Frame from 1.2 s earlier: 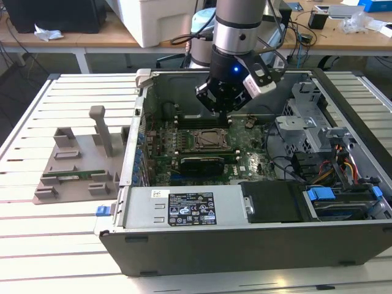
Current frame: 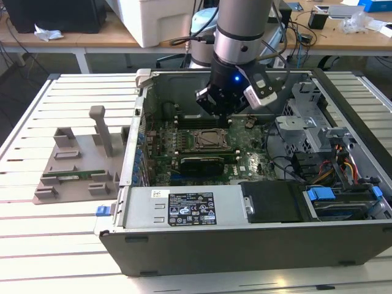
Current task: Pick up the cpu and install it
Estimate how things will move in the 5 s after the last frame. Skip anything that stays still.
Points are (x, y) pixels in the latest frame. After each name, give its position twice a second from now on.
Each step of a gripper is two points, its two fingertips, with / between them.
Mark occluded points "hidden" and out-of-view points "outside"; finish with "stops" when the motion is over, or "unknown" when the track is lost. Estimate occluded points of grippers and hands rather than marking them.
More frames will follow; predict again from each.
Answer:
gripper: (220, 126)/(220, 126) (220, 131)/(220, 131) (218, 138)/(218, 138) (212, 143)/(212, 143) (208, 145)/(208, 145) (201, 147)/(200, 147) (195, 149)/(195, 149) (192, 150)/(191, 150) stops

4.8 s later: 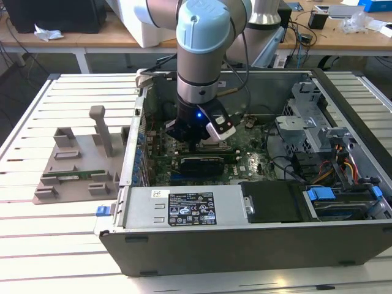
gripper: (191, 149)/(191, 149) (191, 149)/(191, 149) (192, 148)/(192, 148) (196, 144)/(195, 144) (200, 142)/(200, 142) (204, 142)/(204, 142) (208, 142)/(208, 142) (210, 139)/(210, 139) (211, 130)/(211, 130) (211, 123)/(211, 123) (212, 116)/(212, 116)

